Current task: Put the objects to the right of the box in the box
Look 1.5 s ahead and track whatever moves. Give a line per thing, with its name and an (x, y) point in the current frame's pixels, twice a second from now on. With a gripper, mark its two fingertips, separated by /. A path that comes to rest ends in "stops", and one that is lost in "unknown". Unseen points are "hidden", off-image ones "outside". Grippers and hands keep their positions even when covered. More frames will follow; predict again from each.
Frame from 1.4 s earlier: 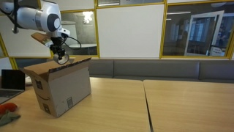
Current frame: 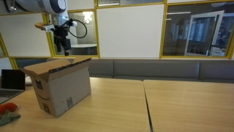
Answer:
gripper: (67, 56)/(60, 52) (64, 59)/(59, 55) (61, 87)/(57, 79) (44, 118)/(30, 109)

